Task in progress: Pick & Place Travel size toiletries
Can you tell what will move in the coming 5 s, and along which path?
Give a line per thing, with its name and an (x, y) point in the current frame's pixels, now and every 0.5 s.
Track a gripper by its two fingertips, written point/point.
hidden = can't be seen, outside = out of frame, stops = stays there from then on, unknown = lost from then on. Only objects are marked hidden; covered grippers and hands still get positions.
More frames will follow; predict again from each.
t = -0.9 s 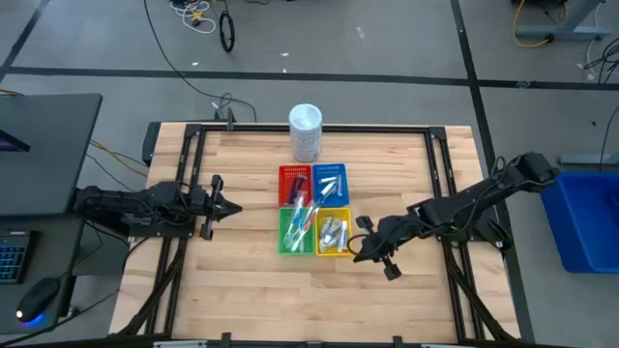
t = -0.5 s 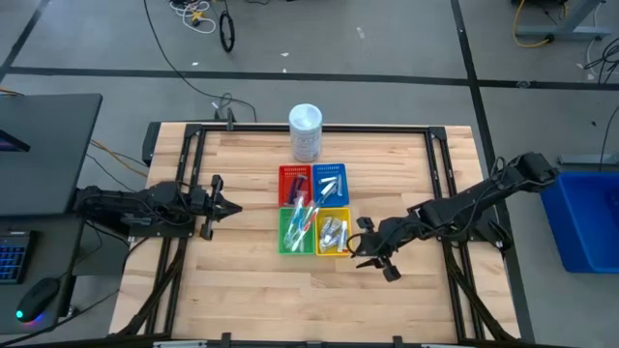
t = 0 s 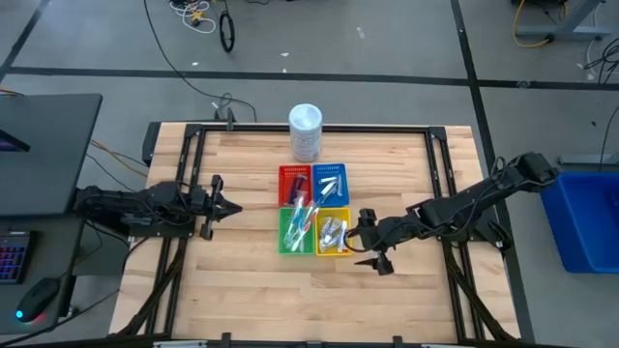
robot's right gripper: (355, 264)/(348, 238) (356, 267)/(350, 255) (356, 236)/(356, 236) (368, 232)/(368, 232) (378, 237)/(378, 237) (382, 228)/(381, 227) (386, 226)/(386, 225) (390, 224)/(390, 223) (391, 217)/(391, 217) (390, 212)/(389, 212) (390, 213)/(389, 212)

